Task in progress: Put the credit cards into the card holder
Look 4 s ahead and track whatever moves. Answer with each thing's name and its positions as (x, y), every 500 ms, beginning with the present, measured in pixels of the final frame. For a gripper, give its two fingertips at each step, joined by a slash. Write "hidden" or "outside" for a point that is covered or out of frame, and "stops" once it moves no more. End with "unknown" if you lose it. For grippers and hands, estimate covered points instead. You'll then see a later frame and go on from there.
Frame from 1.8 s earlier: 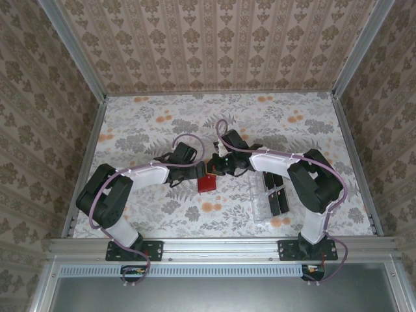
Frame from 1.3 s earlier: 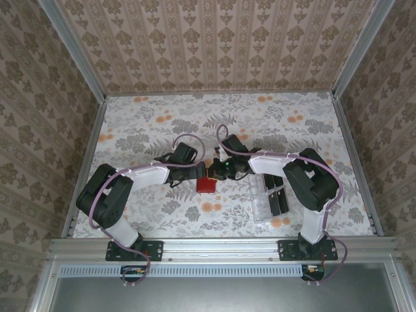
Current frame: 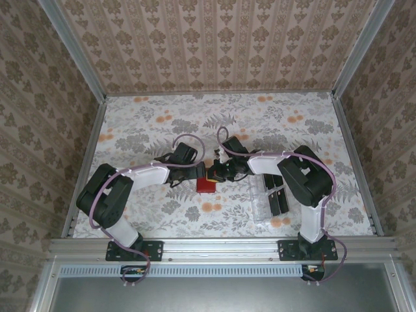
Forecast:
robot's left gripper: (180, 173)/(201, 171) (180, 173)/(200, 170) (173, 150)/(195, 147) (129, 142)/(154, 136) (111, 155)/(136, 149) (122, 153)/(146, 151) (121, 149)/(144, 148) stops
robot's right gripper: (207, 179)/(208, 179) (206, 178)/(208, 178) (205, 141)/(221, 146) (265, 121)/(284, 129) (291, 142)/(314, 150) (291, 141)/(314, 147) (282, 144)/(304, 146) (277, 145)/(299, 145) (277, 145)/(299, 145)

